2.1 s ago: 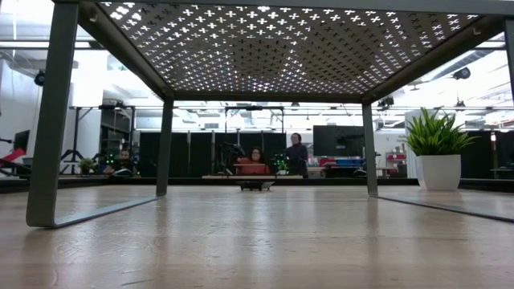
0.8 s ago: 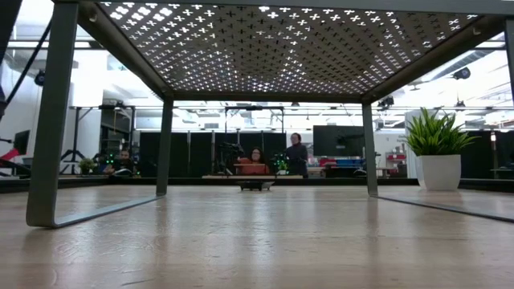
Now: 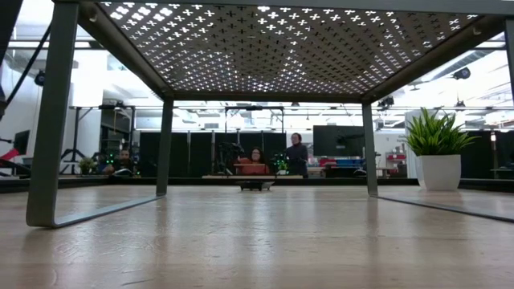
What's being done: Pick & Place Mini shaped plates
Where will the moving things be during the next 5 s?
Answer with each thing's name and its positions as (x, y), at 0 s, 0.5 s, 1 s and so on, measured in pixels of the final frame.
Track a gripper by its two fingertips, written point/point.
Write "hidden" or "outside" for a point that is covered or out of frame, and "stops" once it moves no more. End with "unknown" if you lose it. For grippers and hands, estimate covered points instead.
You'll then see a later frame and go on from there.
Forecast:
black robot gripper: outside outside outside outside outside (238, 130)/(242, 128) (241, 151)/(246, 149) (240, 164)/(245, 161) (237, 174)/(242, 172) stops

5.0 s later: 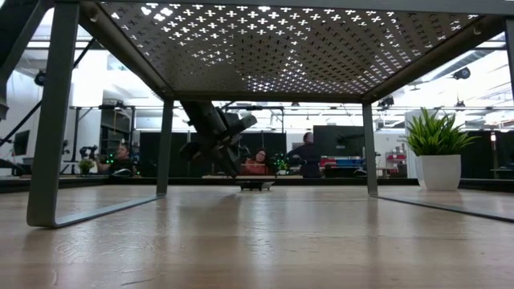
small dark shaped plate: (255, 185) (255, 185) (255, 185) (255, 185) (255, 185) (261, 184) (266, 176) hidden hidden hidden hidden
black robot gripper: (234, 177)/(239, 174) (233, 182)/(245, 175) (236, 184)/(250, 174) (238, 186)/(249, 176) (239, 188)/(246, 181) (248, 186)/(251, 180) (255, 175)/(258, 170) outside outside outside outside

